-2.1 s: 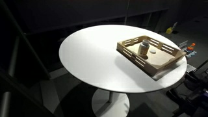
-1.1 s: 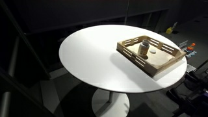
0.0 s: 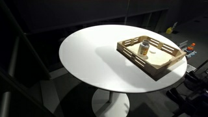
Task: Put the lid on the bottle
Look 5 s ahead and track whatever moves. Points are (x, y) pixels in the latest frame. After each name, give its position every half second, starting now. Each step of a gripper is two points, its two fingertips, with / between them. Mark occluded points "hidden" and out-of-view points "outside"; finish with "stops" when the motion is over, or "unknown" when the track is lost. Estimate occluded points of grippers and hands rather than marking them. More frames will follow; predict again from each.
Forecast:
gripper: outside (192, 7)/(198, 9) (190, 8)/(196, 10) (180, 13)/(184, 17) (170, 27)/(175, 33) (164, 36)/(170, 42) (157, 42)/(162, 48) (152, 43)/(156, 50) (150, 45)/(153, 51) (149, 46)/(152, 53) (149, 48)/(151, 53)

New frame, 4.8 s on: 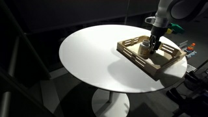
white bottle lid: (153, 51) (152, 50) (152, 47) (153, 43) (156, 35) (154, 33) (155, 32) (155, 32) (154, 34) (150, 36) (148, 37)
gripper: (149, 48)/(151, 53) (149, 49)/(150, 52) (150, 48)/(151, 51) (152, 41)/(152, 45) (153, 33)/(154, 36) (151, 32)/(152, 35) (152, 31)/(153, 34) (152, 32)/(153, 35) (151, 33)/(152, 36) (148, 35)/(149, 38) (145, 36)/(146, 39)

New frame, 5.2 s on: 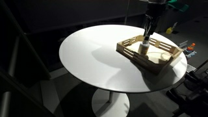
gripper: (145, 37)/(146, 40) (145, 37)/(146, 40) (145, 38)/(146, 41) (144, 38)/(145, 41) (143, 38)/(144, 42) (143, 38)/(144, 42) (143, 35)/(145, 42) (144, 34)/(145, 41) (154, 29)/(153, 34) (173, 22)/(169, 25) (191, 14)/(186, 15)

